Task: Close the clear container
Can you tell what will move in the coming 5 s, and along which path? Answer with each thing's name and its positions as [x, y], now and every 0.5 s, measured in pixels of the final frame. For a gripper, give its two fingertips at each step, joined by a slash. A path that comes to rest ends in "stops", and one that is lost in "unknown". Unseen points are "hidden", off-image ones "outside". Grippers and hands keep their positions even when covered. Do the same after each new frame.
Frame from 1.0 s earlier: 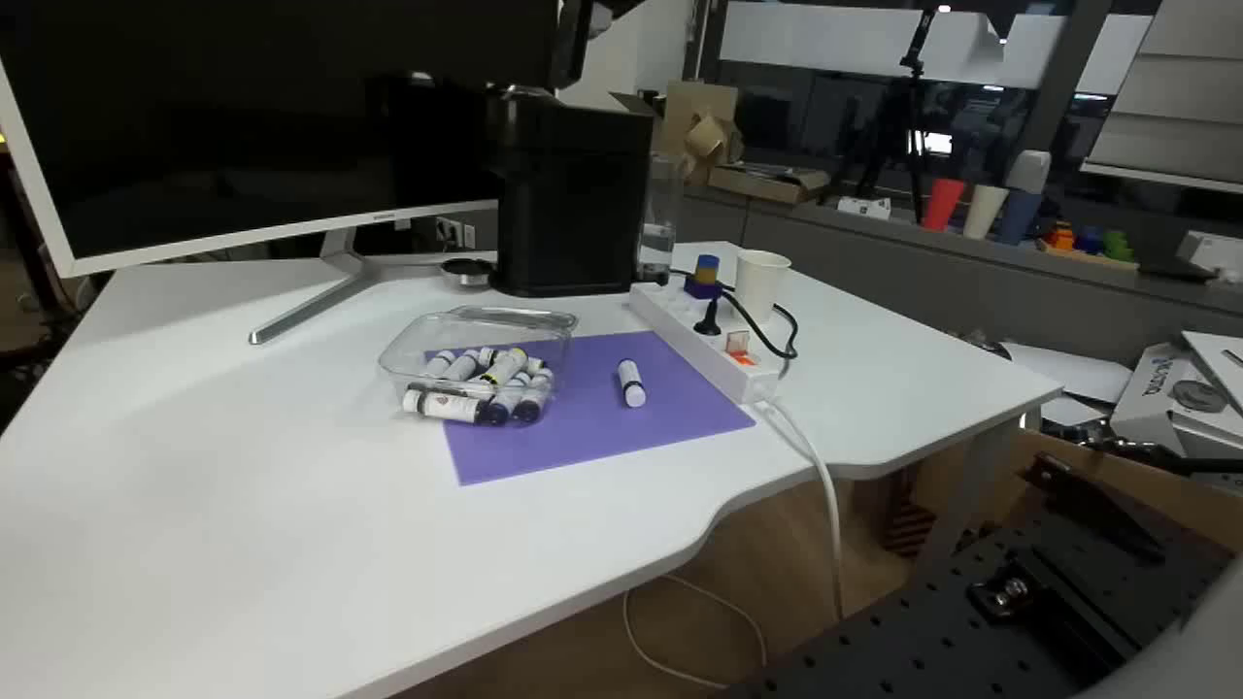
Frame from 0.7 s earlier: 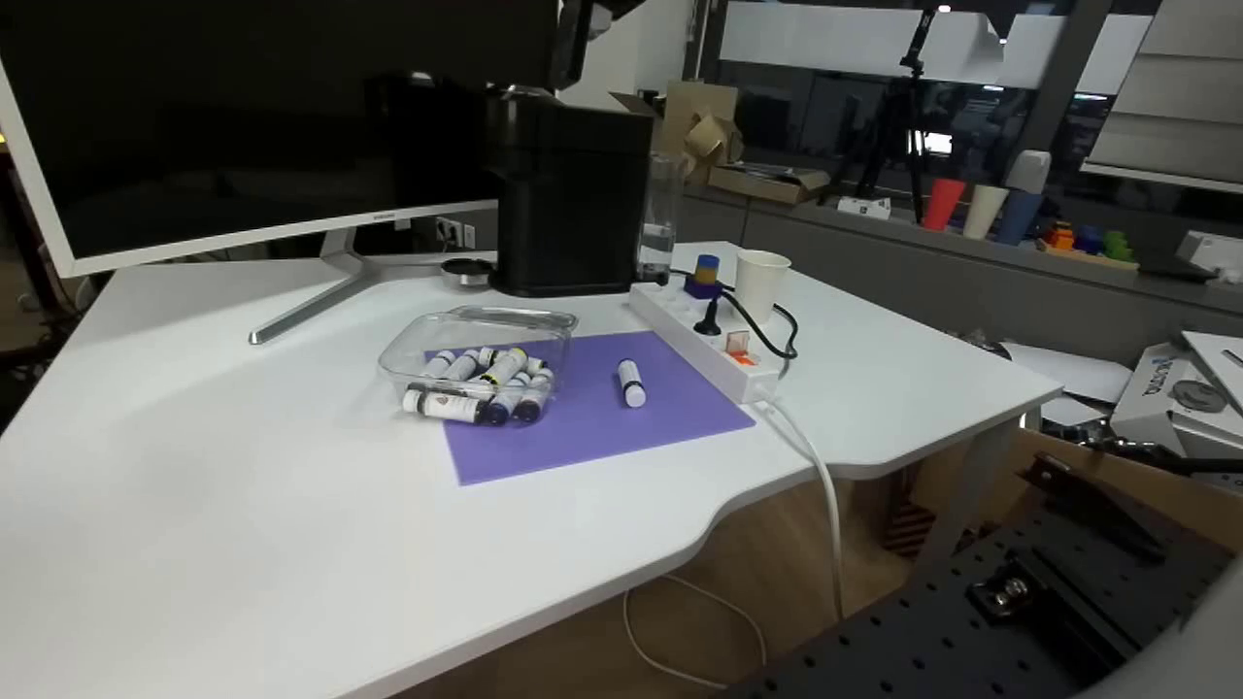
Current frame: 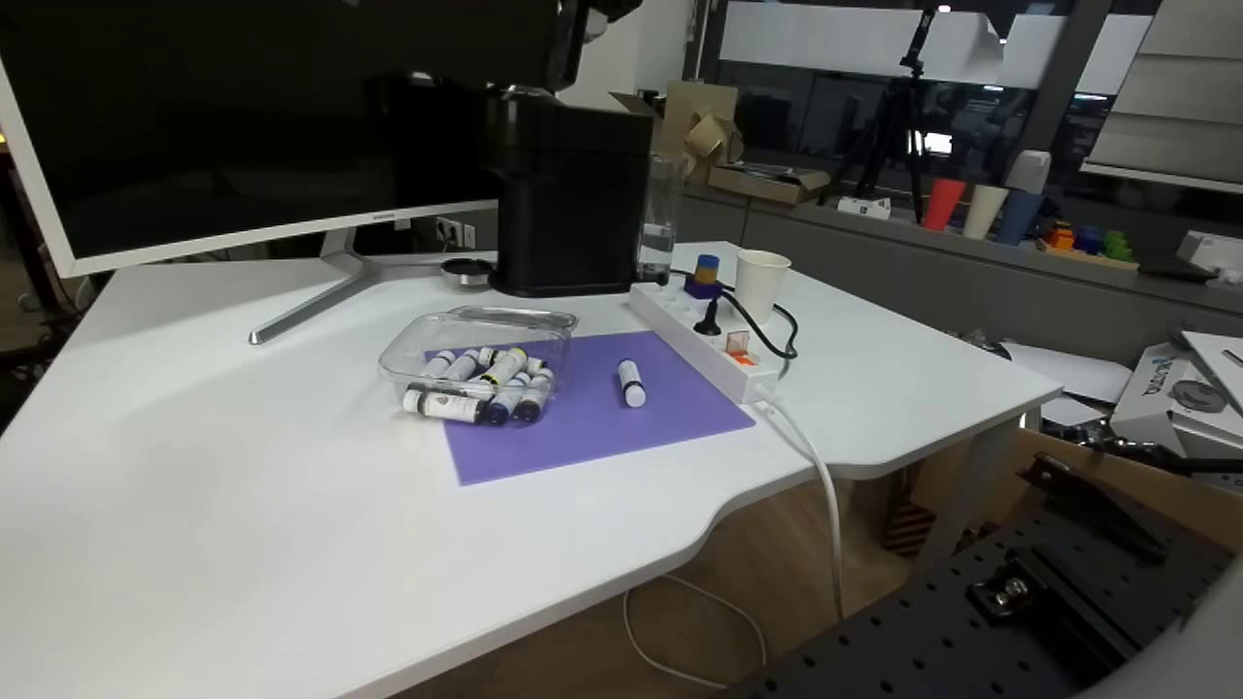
gripper: [554, 82]/outside [642, 106]/[531, 49] [702, 149]/[622, 98] [689, 159]/[617, 106] [686, 182]/[615, 127] [699, 227]/[640, 177] [658, 276]/[602, 233] [606, 309]/[552, 272] [598, 316]/[544, 279] [592, 340]/[538, 307] [576, 340]/[523, 307]

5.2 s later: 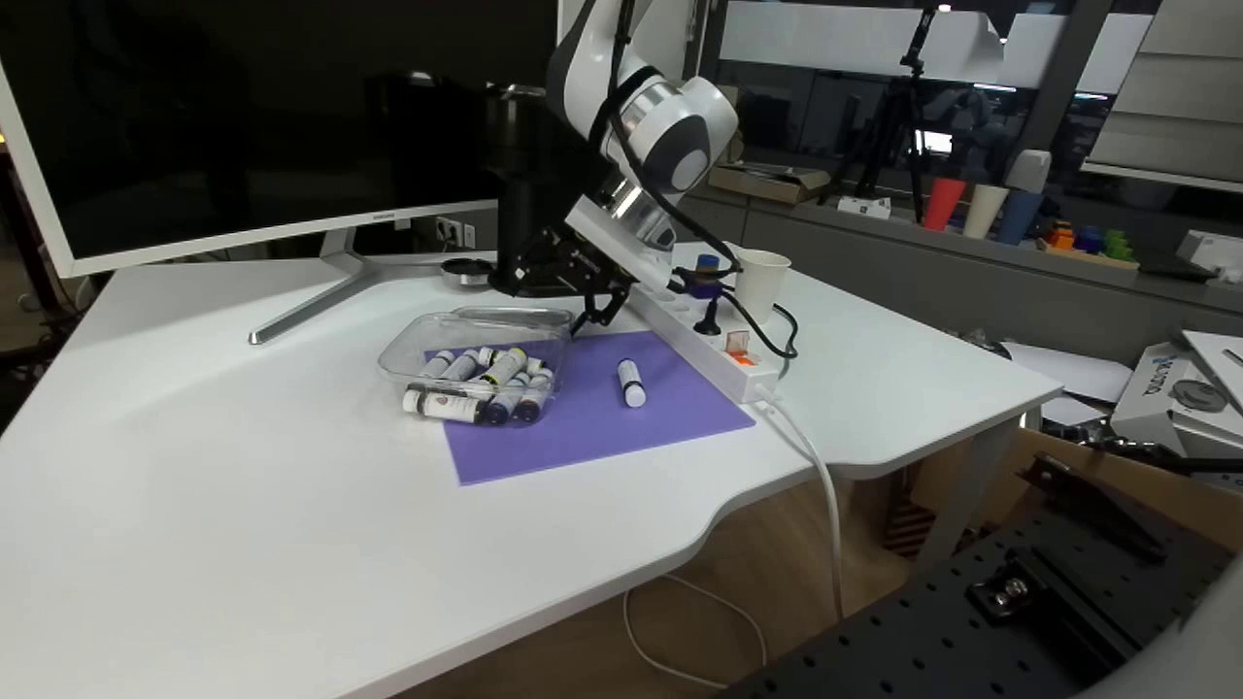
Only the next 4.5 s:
clear plastic container lid: [509, 326] [506, 314] [503, 301] [495, 276] [488, 250] [477, 248] [468, 248] [467, 258] [470, 266] [486, 268]
gripper: [569, 334]/[518, 298] [560, 328]/[515, 289] [552, 326]/[508, 293] [538, 296]/[493, 258] [533, 284]/[484, 249] [530, 281]/[472, 260] [528, 276]/[465, 276] [537, 277]/[475, 297] [548, 277]/[494, 311] [518, 260]/[472, 305]

